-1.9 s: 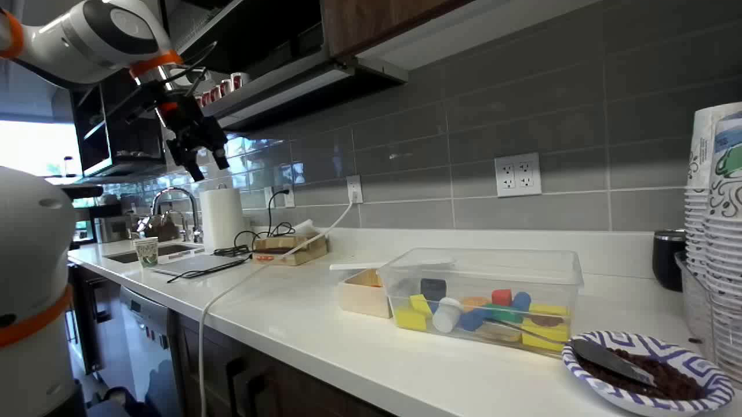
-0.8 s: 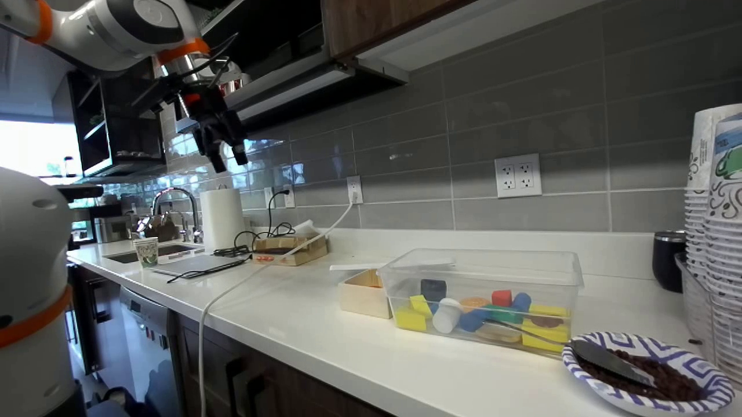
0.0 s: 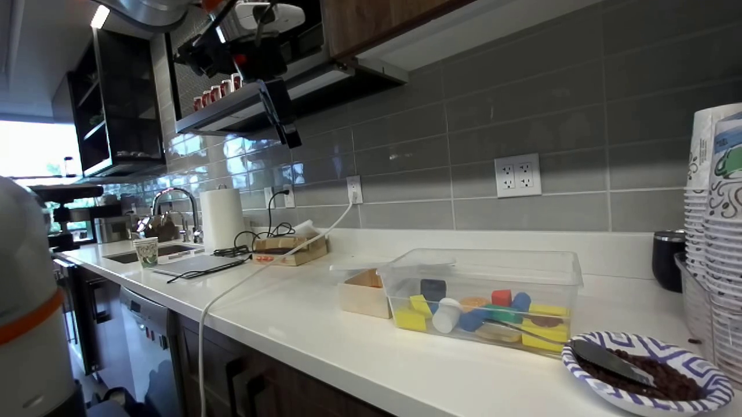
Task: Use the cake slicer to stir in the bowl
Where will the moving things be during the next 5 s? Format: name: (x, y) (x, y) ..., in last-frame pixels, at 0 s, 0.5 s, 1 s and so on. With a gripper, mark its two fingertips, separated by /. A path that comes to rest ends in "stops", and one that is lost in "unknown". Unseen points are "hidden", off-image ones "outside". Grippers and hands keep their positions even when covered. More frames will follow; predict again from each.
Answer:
gripper: (297, 147)/(289, 145) (347, 152)/(346, 136) (398, 195)/(402, 170) (424, 256)/(437, 224) (444, 297)/(462, 259) (457, 315)/(476, 275) (472, 330)/(492, 291) (480, 339)/(499, 298) (488, 344)/(506, 303) (489, 335)/(502, 293) (489, 335)/(502, 292)

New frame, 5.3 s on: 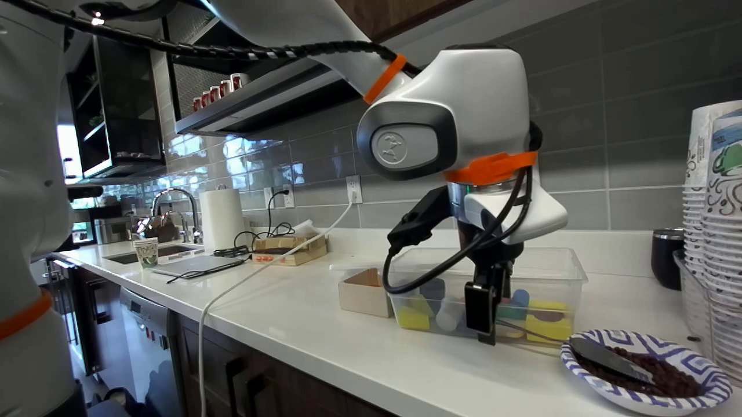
metal cake slicer: (583, 350) (583, 350) (583, 350) (583, 350) (583, 350) (583, 350) (576, 351) (574, 349) (578, 335) (578, 314) (575, 291)
gripper: (487, 342)/(501, 299) (483, 352)/(498, 309) (488, 325)/(502, 288) (501, 325)/(517, 288) (509, 338)/(531, 300) (499, 355)/(522, 321) (514, 352)/(523, 338) (523, 347)/(524, 346) (525, 341)/(526, 340) (519, 313)/(520, 312) (501, 287)/(502, 286)

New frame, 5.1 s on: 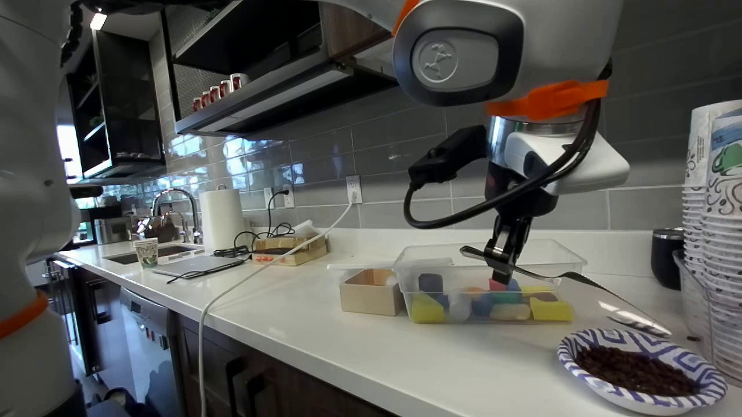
metal cake slicer: (575, 288) (568, 288) (565, 304) (569, 315) (576, 320) (588, 326) (605, 328) (589, 326) (567, 325) (560, 330) (556, 326)
blue patterned paper bowl: (641, 371) (640, 370) (640, 370) (644, 371) (653, 377) (664, 386) (674, 386) (653, 369) (623, 357) (612, 358) (614, 359)
gripper: (499, 283)/(500, 281) (498, 272)/(498, 271) (503, 293)/(503, 292) (509, 304)/(510, 303) (519, 305)/(519, 304) (529, 311)/(529, 311) (555, 318)/(555, 317) (529, 319)/(529, 318) (504, 321)/(505, 320) (499, 331)/(499, 330) (493, 329)/(493, 328)

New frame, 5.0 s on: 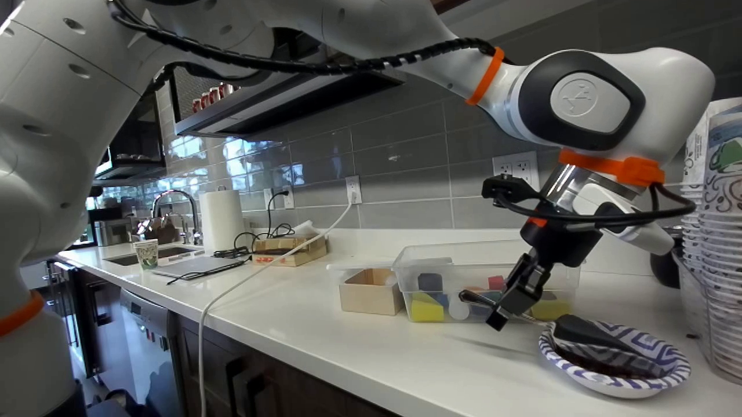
metal cake slicer: (556, 326) (549, 319) (541, 313) (535, 307) (538, 312) (541, 316) (547, 316) (549, 315) (543, 320) (539, 326) (535, 321)
blue patterned paper bowl: (614, 359) (613, 359) (611, 358) (610, 358) (609, 359) (608, 359) (612, 364) (612, 364) (612, 367) (613, 376) (602, 367)
gripper: (493, 329)/(493, 328) (457, 311)/(457, 310) (449, 302)/(449, 302) (473, 293)/(473, 292) (479, 284)/(480, 283) (480, 302)/(480, 301) (488, 302)/(489, 301) (493, 299)/(494, 298) (478, 306)/(478, 305) (482, 319)/(482, 318) (502, 315)/(502, 314)

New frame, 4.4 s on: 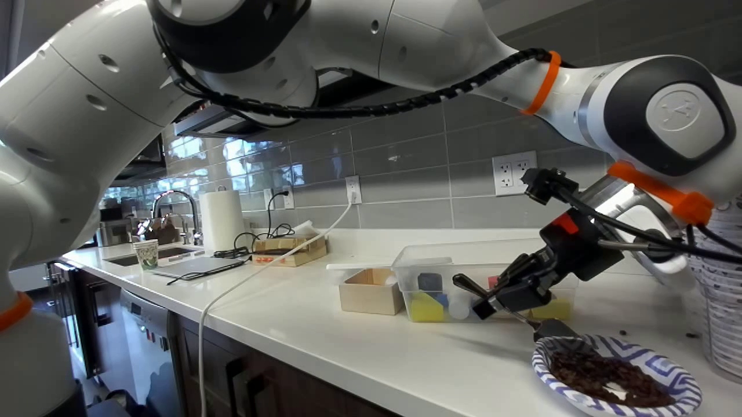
metal cake slicer: (539, 327) (536, 322) (533, 318) (529, 314) (521, 313) (513, 312) (517, 309) (537, 314) (529, 324) (510, 325) (501, 321)
blue patterned paper bowl: (616, 378) (604, 369) (593, 359) (582, 351) (580, 351) (577, 351) (577, 351) (577, 351) (577, 351) (569, 353) (567, 353)
gripper: (477, 316)/(477, 316) (502, 318)/(502, 317) (488, 308)/(488, 307) (474, 304)/(474, 303) (473, 315)/(473, 314) (456, 305)/(456, 304) (459, 300)/(459, 299) (479, 308)/(478, 306) (469, 322)/(469, 321) (450, 322)/(450, 321) (438, 318)/(438, 316)

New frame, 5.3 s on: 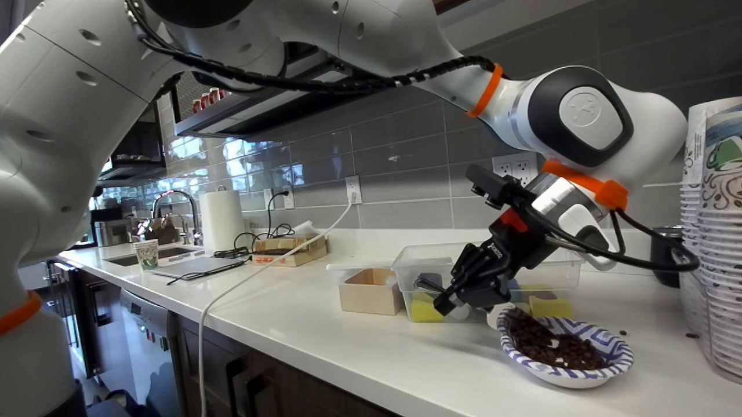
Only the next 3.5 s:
metal cake slicer: (500, 316) (514, 315) (524, 318) (524, 317) (519, 313) (524, 319) (529, 326) (533, 332)
gripper: (438, 313)/(438, 312) (451, 308)/(451, 307) (468, 316)/(468, 315) (452, 318)/(452, 317) (459, 313)/(459, 312) (472, 326)/(472, 325) (476, 335)/(478, 328) (481, 345)/(483, 324)

